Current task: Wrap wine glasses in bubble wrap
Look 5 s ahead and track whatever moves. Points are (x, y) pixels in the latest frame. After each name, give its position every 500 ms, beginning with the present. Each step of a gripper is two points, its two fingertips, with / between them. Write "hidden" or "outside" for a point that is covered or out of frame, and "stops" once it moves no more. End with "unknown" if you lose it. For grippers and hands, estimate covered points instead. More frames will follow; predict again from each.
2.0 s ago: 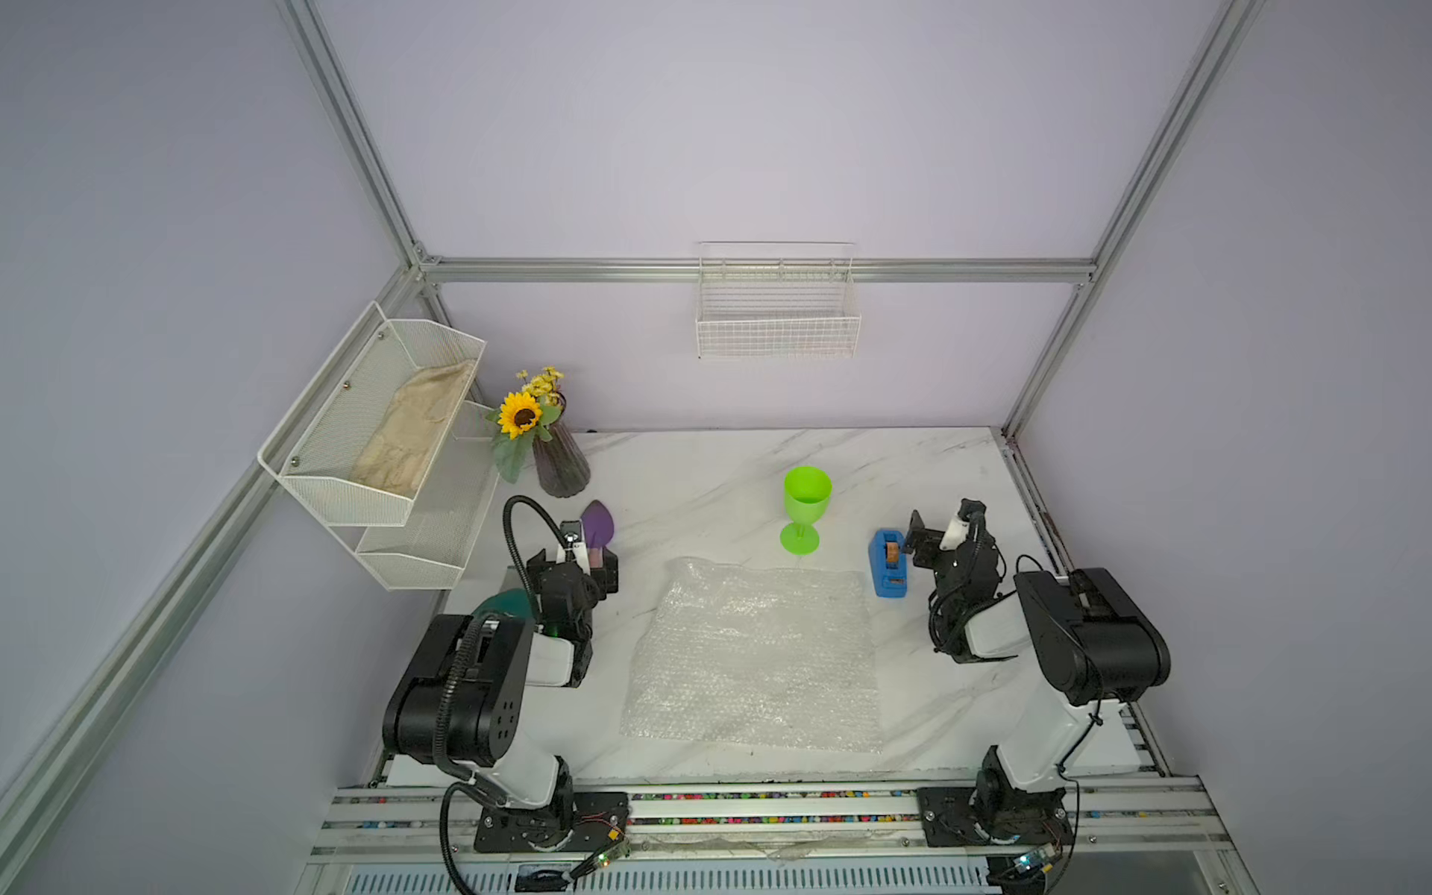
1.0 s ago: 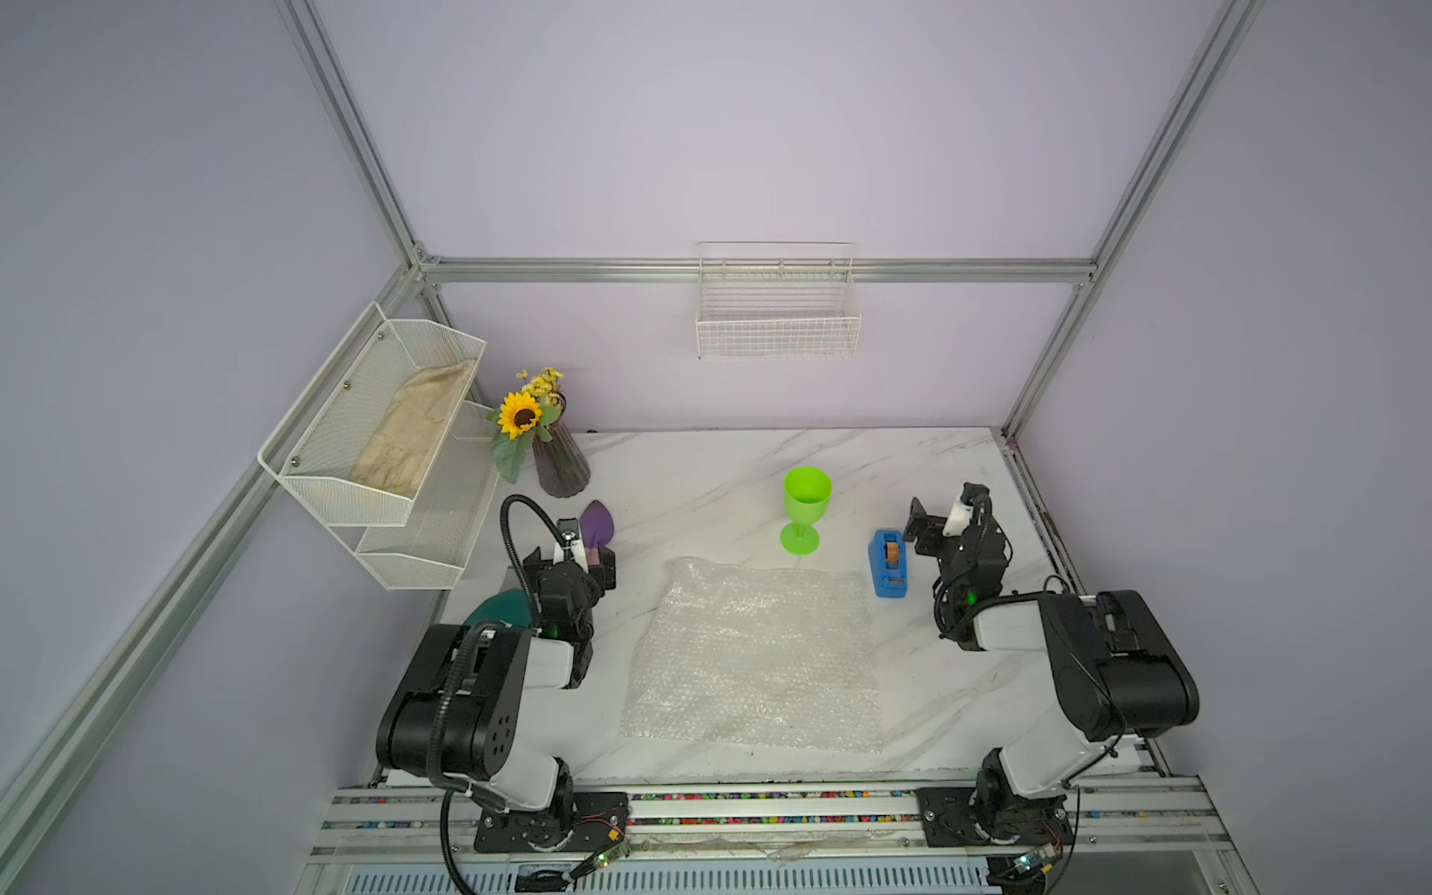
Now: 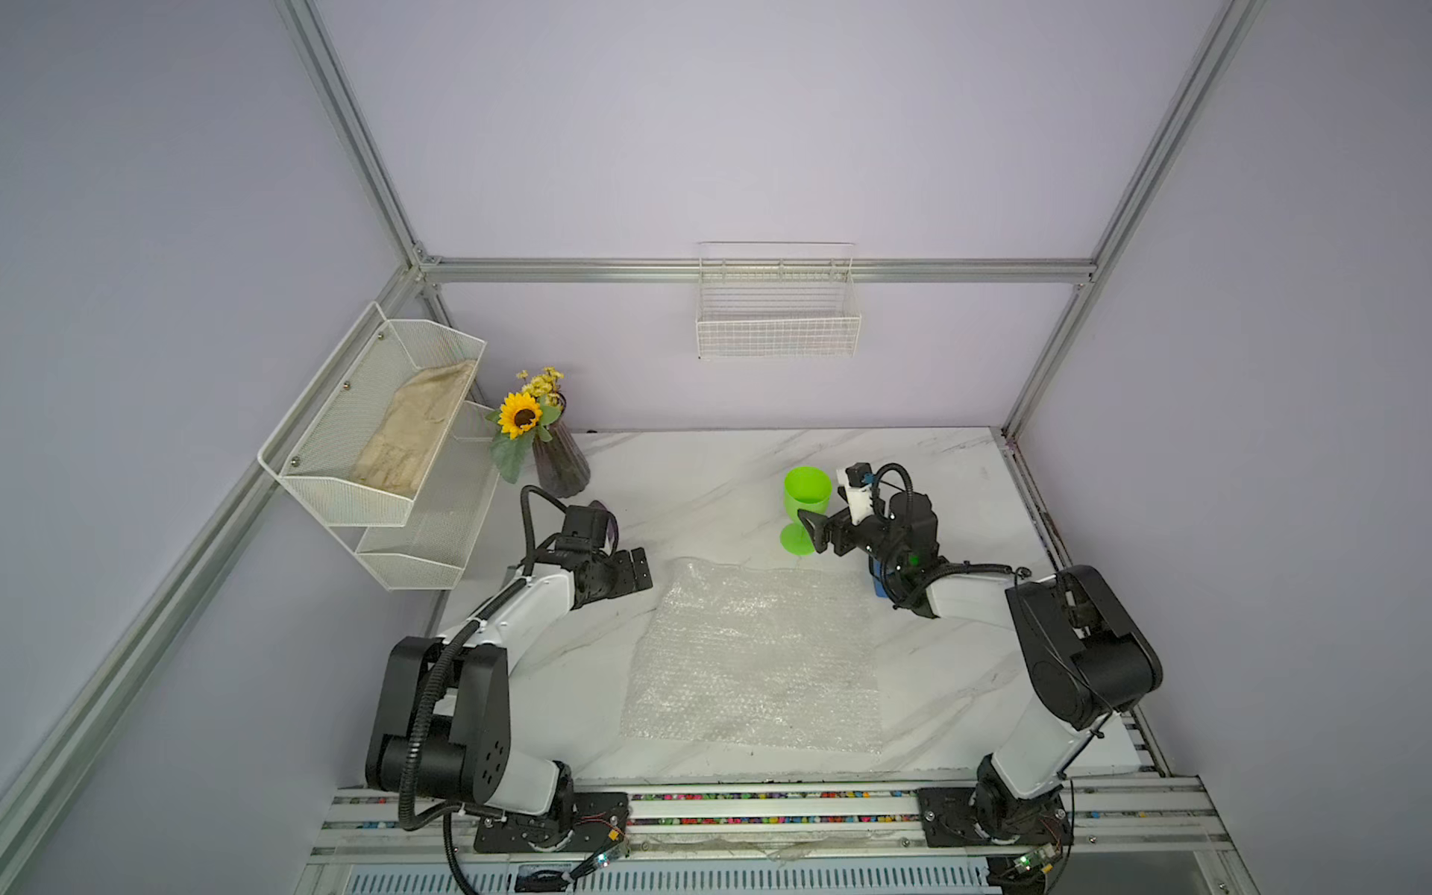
green plastic wine glass: (805, 508) (802, 504) (808, 490) (804, 488) (757, 536) (708, 579) (704, 584) (699, 584) (694, 585) (701, 590) (713, 593)
clear bubble wrap sheet: (754, 656) (754, 656) (754, 656) (748, 646) (734, 622) (726, 605) (732, 609) stops
robot's left gripper: (593, 588)/(645, 573) (610, 586)/(657, 572) (656, 578)/(688, 574) (673, 575)/(677, 575) (656, 548)/(661, 546) (647, 543)/(658, 537) (620, 558)/(643, 547) (621, 612)/(646, 599) (623, 623)/(644, 612) (635, 609)/(637, 608) (635, 606)/(636, 605)
robot's right gripper: (798, 513)/(836, 491) (783, 501)/(811, 479) (788, 485)/(815, 463) (802, 475)/(830, 459) (726, 520)/(748, 524) (690, 551)/(714, 563) (684, 554)/(710, 565) (681, 556)/(706, 568) (672, 563)/(697, 574) (677, 566)/(705, 575) (691, 562)/(726, 568)

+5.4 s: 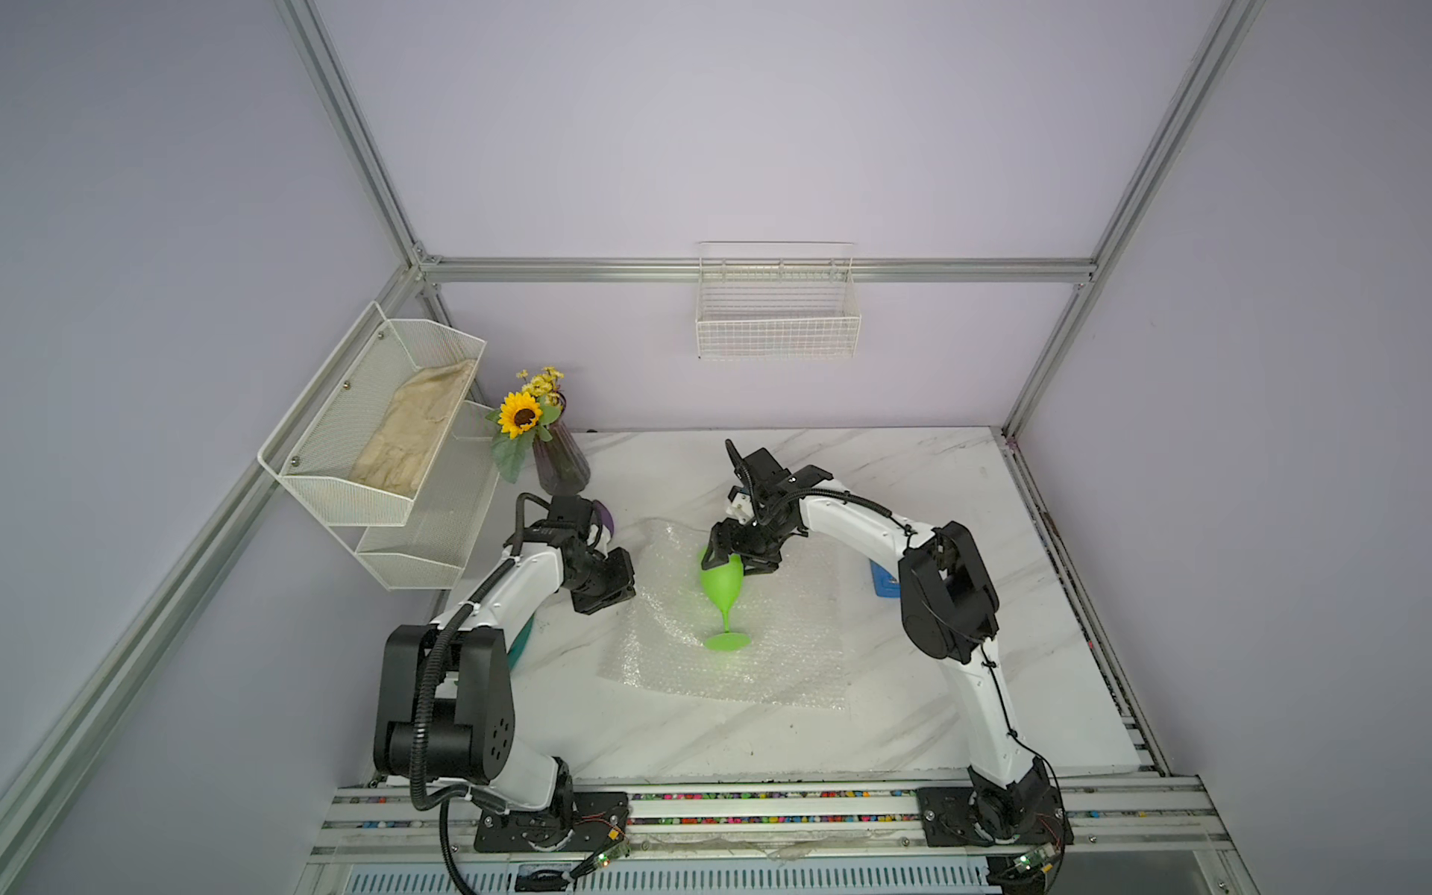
green plastic wine glass: (723, 595) (718, 596) (717, 599) (726, 598) (734, 604) (745, 615) stops
clear bubble wrap sheet: (729, 618) (729, 617) (730, 617) (747, 625) (761, 631) stops
robot's left gripper: (633, 594)/(634, 593) (630, 593)/(632, 592) (649, 569)/(650, 568) (707, 558)/(708, 557) (759, 572)/(760, 572) (784, 601)/(785, 601) (785, 610)/(786, 610) (786, 606)/(788, 606) (749, 555)/(785, 557) (727, 574)/(777, 572) (731, 581)/(773, 579)
robot's right gripper: (703, 567)/(735, 574) (703, 566)/(733, 578) (699, 570)/(731, 583) (721, 562)/(760, 579) (800, 565)/(835, 583) (811, 601)/(840, 614) (789, 565)/(810, 580) (781, 572)/(789, 580) stops

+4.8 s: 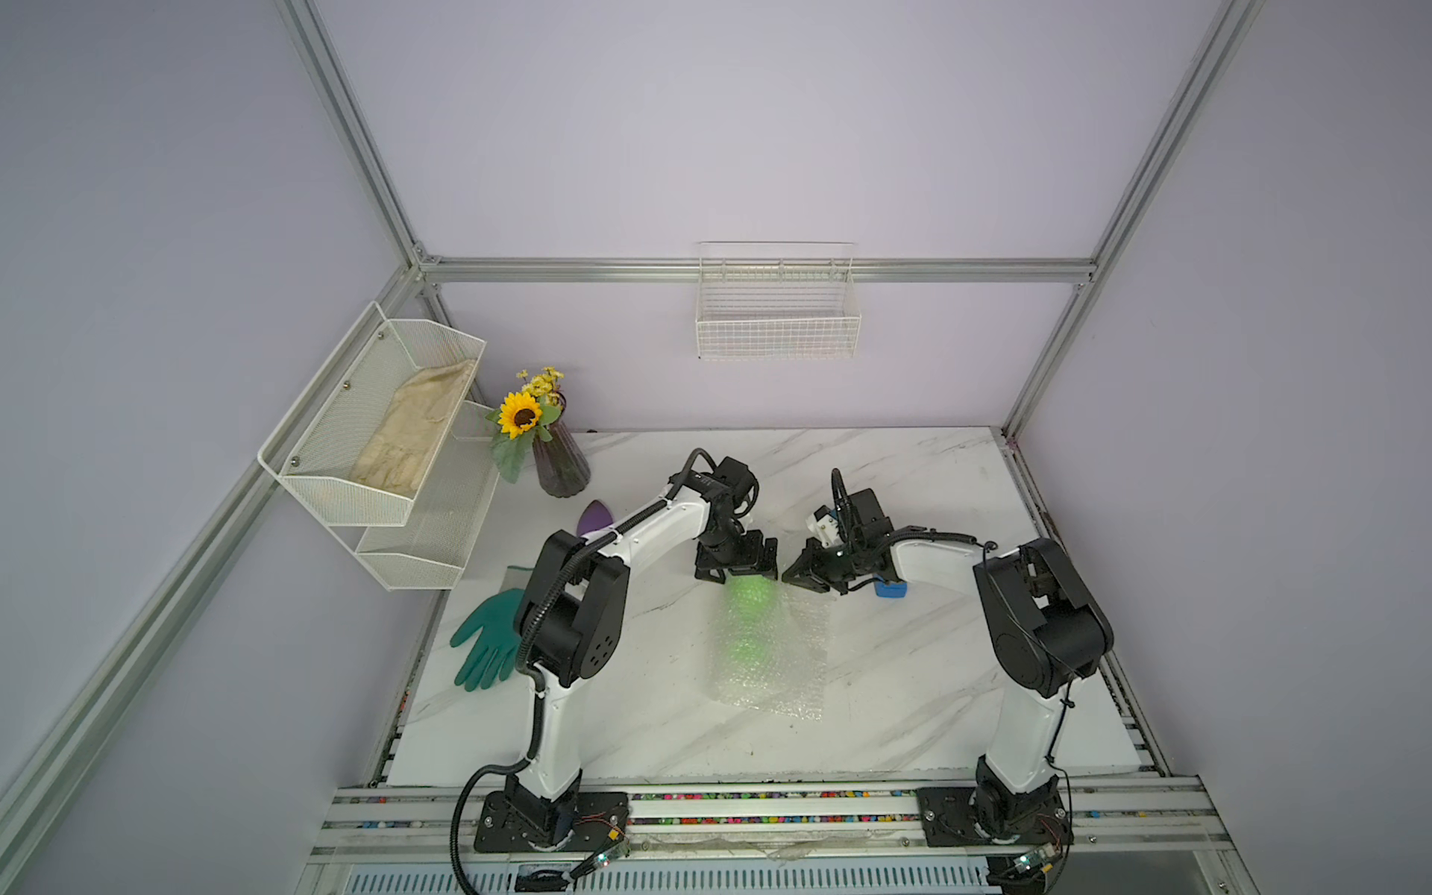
robot's left gripper: (728, 580)/(777, 577) (733, 580)/(771, 578) (735, 579)/(768, 576) (724, 590)/(765, 587) (723, 590)/(758, 588) (716, 589)/(753, 592) (716, 588)/(753, 593) (715, 588)/(753, 594) (736, 590)/(771, 588) (725, 588)/(765, 580) (717, 578)/(759, 567)
robot's right gripper: (782, 578)/(785, 580) (793, 561)/(812, 569) (780, 575)/(791, 578) (764, 594)/(768, 595) (758, 594)/(769, 597) (786, 574)/(809, 585) (792, 602)/(810, 613) (797, 601)/(798, 601) (777, 573)/(778, 574) (763, 570)/(764, 571) (764, 569)/(765, 570)

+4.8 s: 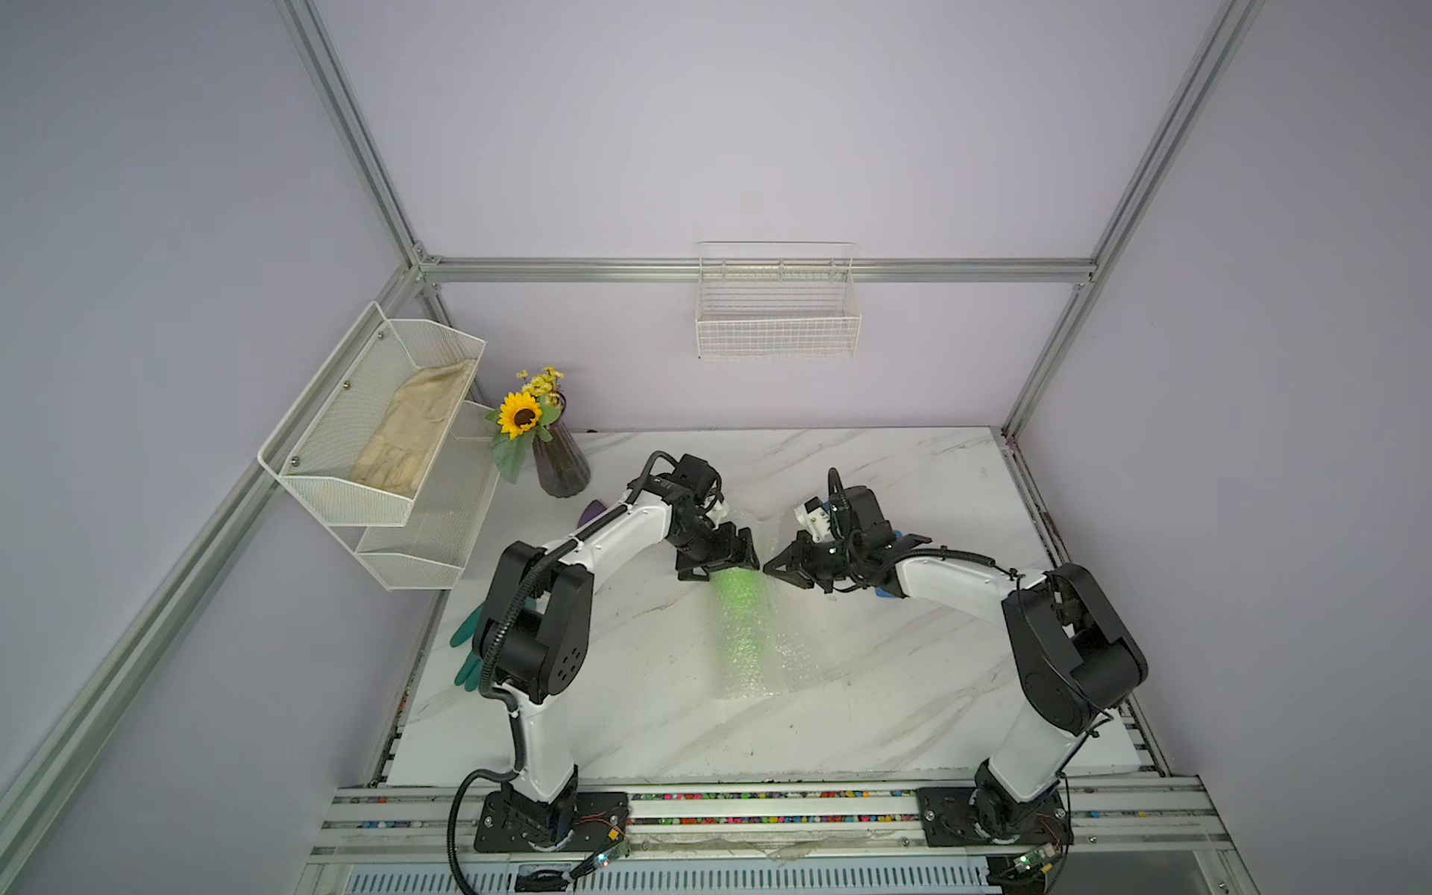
green plastic wine glass: (743, 618) (738, 618) (727, 615) (727, 611) (726, 607) (727, 609) (732, 618) (736, 620) (732, 618) (710, 614) (704, 610)
clear bubble wrap sheet: (759, 620) (747, 618) (732, 613) (741, 615) (750, 617) (755, 618) (759, 618) (761, 620) (756, 618) (730, 624) (720, 622)
robot's left gripper: (716, 578)/(759, 567) (712, 578)/(756, 567) (709, 581)/(736, 576) (709, 579)/(740, 572) (685, 584)/(726, 579) (687, 586)/(729, 580) (689, 579)/(736, 570) (712, 583)/(755, 571) (712, 581)/(745, 571) (690, 573)/(728, 576) (694, 571)/(729, 591)
robot's right gripper: (764, 570)/(765, 571) (764, 567)/(765, 568) (756, 563)/(757, 563) (761, 565)/(762, 566) (791, 546)/(812, 552) (753, 579)/(761, 583) (751, 586)/(753, 587) (750, 589)/(751, 589) (749, 584)/(764, 590) (781, 561)/(801, 571) (793, 569)/(813, 580)

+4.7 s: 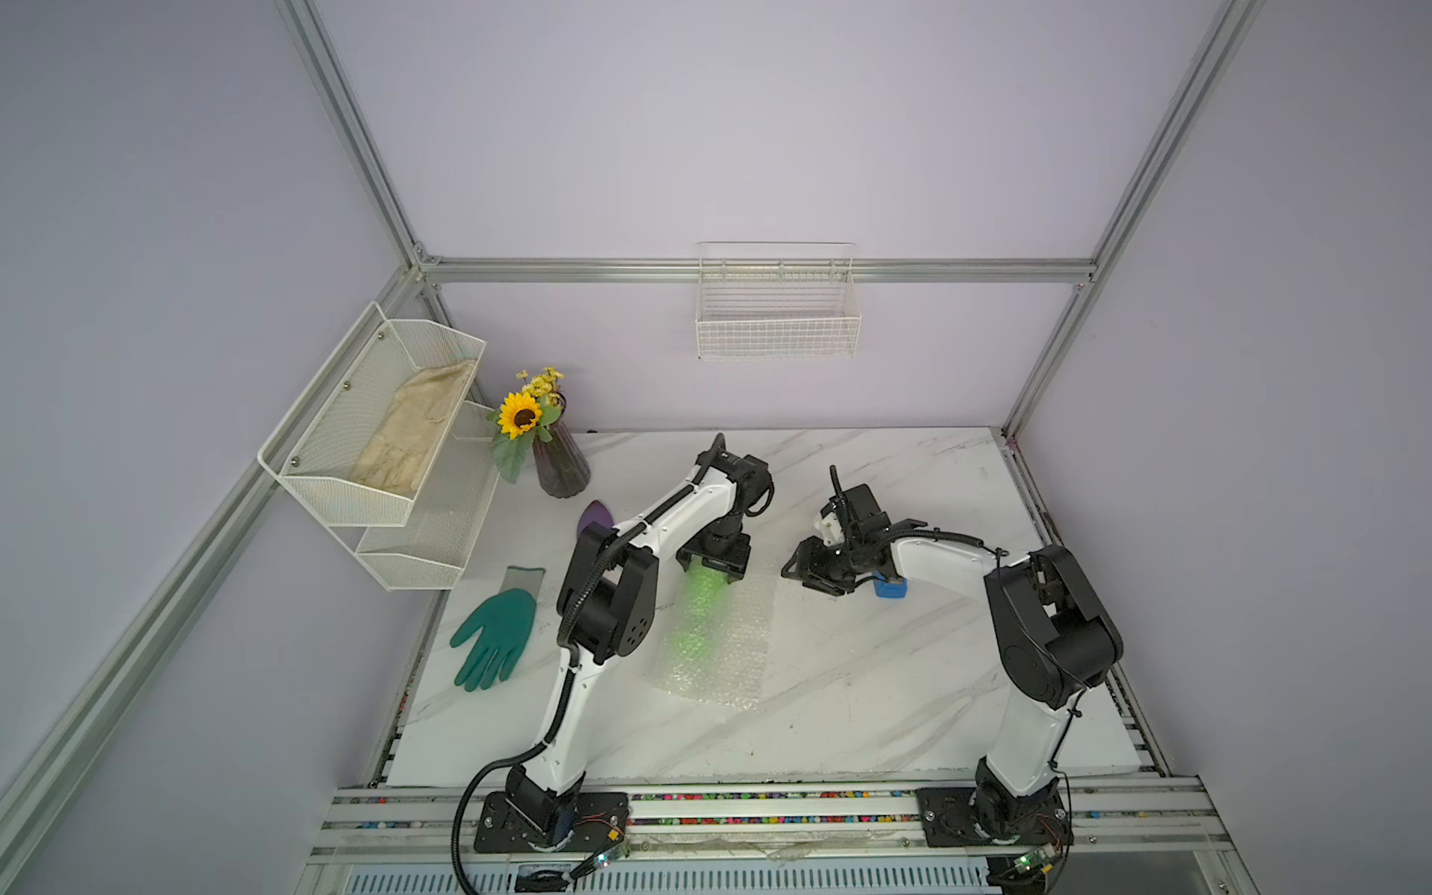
green plastic wine glass: (700, 613) (708, 607) (716, 601) (724, 604) (731, 618) (746, 623) (756, 622) (761, 616) (772, 597) (784, 580) (790, 588)
clear bubble wrap sheet: (718, 626) (721, 618) (723, 609) (727, 610) (735, 621) (749, 626) (757, 625) (761, 618) (771, 598) (782, 580) (790, 588)
robot's left gripper: (690, 571)/(727, 582) (702, 568)/(731, 594) (734, 568)/(744, 603) (753, 574)/(761, 615) (768, 591)/(776, 631) (771, 603)/(774, 637) (775, 613)/(777, 647) (777, 615)/(777, 650) (783, 612)/(784, 658) (762, 609)/(783, 657) (628, 572)/(686, 580)
robot's right gripper: (783, 572)/(804, 582) (812, 554)/(832, 566) (855, 500)/(874, 513) (781, 502)/(802, 505) (742, 564)/(760, 564) (737, 570)/(758, 562) (706, 609)/(714, 570) (727, 652)/(724, 614) (721, 635)/(721, 615) (752, 571)/(761, 557) (760, 577)/(767, 562)

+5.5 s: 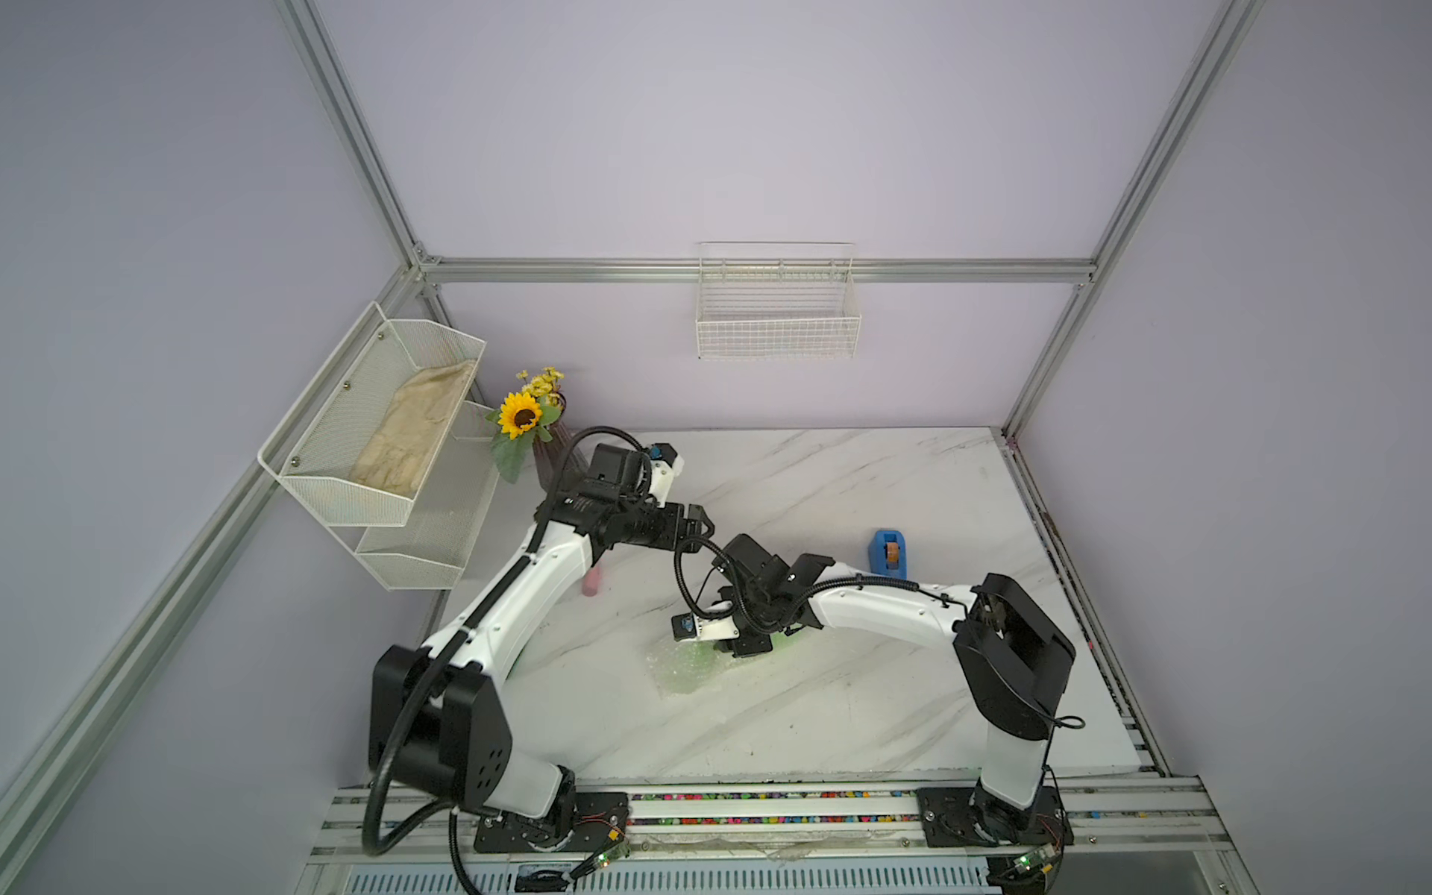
green plastic wine glass: (736, 649) (730, 660) (731, 656) (733, 652) (725, 643) (708, 613) (715, 580) (723, 556) (723, 547) stops
clear bubble wrap sheet: (732, 649) (730, 660) (729, 657) (729, 654) (725, 641) (708, 614) (715, 587) (723, 565) (723, 553) (725, 548) (723, 539)
robot's left gripper: (668, 525)/(713, 530) (715, 579)/(752, 580) (729, 593)/(767, 600) (744, 634)/(783, 652) (729, 617)/(763, 629) (715, 590)/(744, 590) (717, 566)/(739, 561) (723, 540)/(738, 533) (722, 532)/(738, 524) (720, 532)/(737, 524) (690, 528)/(716, 516)
robot's right gripper: (718, 647)/(714, 627) (727, 669)/(712, 622) (745, 603)/(758, 543) (791, 563)/(829, 505) (792, 532)/(843, 504) (765, 587)/(796, 591) (749, 586)/(773, 586) (742, 581)/(755, 573) (724, 586)/(729, 575) (723, 568)/(727, 567) (734, 557)/(736, 557)

